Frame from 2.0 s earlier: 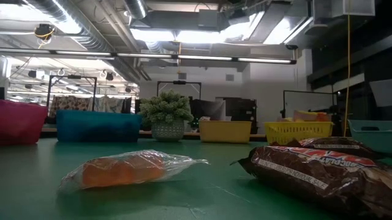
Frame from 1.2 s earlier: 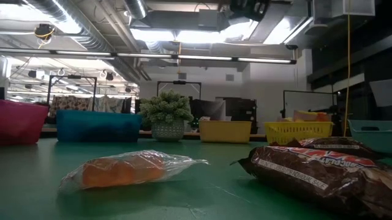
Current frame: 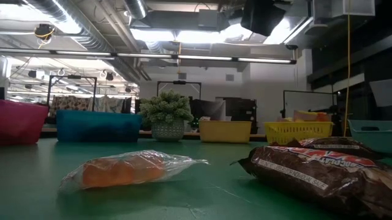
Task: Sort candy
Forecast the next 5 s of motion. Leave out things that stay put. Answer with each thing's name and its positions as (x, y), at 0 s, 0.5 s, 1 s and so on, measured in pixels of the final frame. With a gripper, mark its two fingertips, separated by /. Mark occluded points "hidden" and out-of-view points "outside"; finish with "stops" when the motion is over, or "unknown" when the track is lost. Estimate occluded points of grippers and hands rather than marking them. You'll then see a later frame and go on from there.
orange candy in clear wrapper: (127, 169) (127, 169) (127, 169) (129, 169) (133, 168) (136, 168) (165, 152) (226, 111) (256, 78) (237, 82) (224, 92)
robot's left gripper: outside outside outside (138, 105)/(128, 93) (119, 170)/(101, 175) (125, 172)/(115, 177) (142, 156)/(140, 156) (219, 116)/(221, 114) (266, 73)/(268, 72) (244, 83)/(246, 82) (228, 95)/(229, 95)
robot's right gripper: outside/(256, 31) (293, 8)/(273, 38) outside/(295, 26) outside/(293, 26) outside/(292, 26) outside/(292, 26) outside/(291, 26) outside/(293, 26) outside/(305, 13) outside/(308, 23) outside/(307, 23)

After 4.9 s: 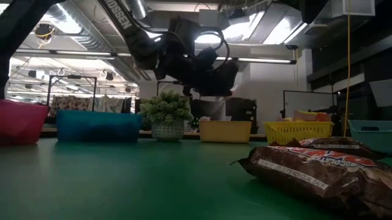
brown chocolate snack packet: (336, 149) (336, 149) (336, 149) (336, 149) (336, 149) (336, 149) (331, 149) (292, 103) (245, 45) hidden hidden
robot's left gripper: (230, 92)/(231, 92) (226, 95)/(230, 95) (230, 79)/(237, 77) (217, 34)/(222, 29) outside outside outside outside outside outside outside
robot's right gripper: outside/(307, 23) outside/(307, 23) outside/(307, 22) (335, 2)/(302, 31) (350, 97)/(314, 106) (346, 128)/(311, 132) (350, 173)/(315, 167) (341, 157)/(327, 156) (267, 81)/(262, 85) (226, 3)/(222, 15) outside

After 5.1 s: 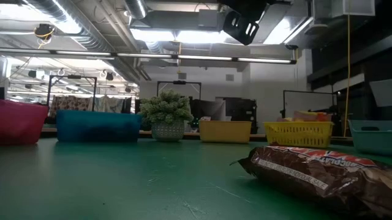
robot's right gripper: outside outside/(219, 3) outside/(218, 11) (264, 13)/(253, 49) (262, 20)/(250, 52) (264, 21)/(248, 51) (264, 21)/(248, 51) (265, 21)/(248, 51) outside/(309, 27) outside (342, 81)/(269, 56)

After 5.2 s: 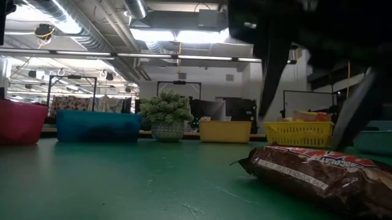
brown chocolate snack packet: (325, 177) (325, 177) (332, 164) (335, 153) (329, 146) (323, 139) (241, 94) (185, 60) (168, 44) (151, 27) (145, 17)
robot's left gripper: outside (2, 42)/(2, 37) (2, 42)/(3, 37) (2, 42)/(3, 37) (2, 42)/(3, 37) (3, 42)/(3, 37) (16, 42)/(18, 36) (70, 11)/outside outside (149, 2)/outside (153, 12)/outside
robot's right gripper: (331, 140)/(263, 111) (319, 184)/(252, 155) (326, 188)/(276, 168) (306, 181)/(299, 179) (300, 179)/(295, 177) (287, 160)/(282, 159) (238, 115)/(235, 115) (197, 101)/(196, 102) (173, 62)/(173, 64) (165, 50)/(165, 52) (158, 37)/(158, 39)

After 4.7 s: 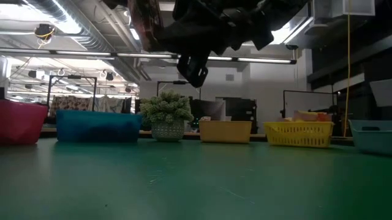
brown chocolate snack packet: (146, 18) (145, 16) (145, 16) (106, 16) (67, 17) (44, 17) hidden (7, 98) (9, 105) stops
robot's left gripper: (151, 8)/outside (152, 12)/outside (150, 9)/(147, 2) (149, 8)/(147, 4) outside (1, 20)/outside outside outside (114, 13)/(114, 5) outside (105, 25)/(105, 25)
robot's right gripper: (159, 40)/(159, 42) (158, 37)/(158, 39) (158, 37)/(158, 39) (159, 36)/(158, 38) (169, 15)/(162, 42) outside/(199, 7) outside outside outside outside (332, 6)/(331, 6)

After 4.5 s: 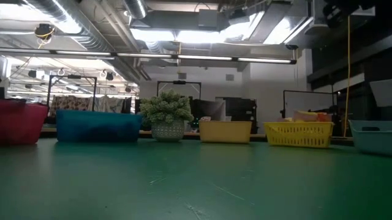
robot's left gripper: outside (105, 25)/(105, 25) (100, 40)/(100, 40) (104, 44)/(104, 44) (106, 53)/(106, 53) stops
robot's right gripper: outside (332, 6)/(331, 6) (332, 18)/(331, 19) (335, 21)/(335, 22) (322, 36)/(322, 37) (313, 72)/(313, 72) (306, 81)/(306, 81) (307, 81)/(306, 81) (309, 59)/(309, 59) stops

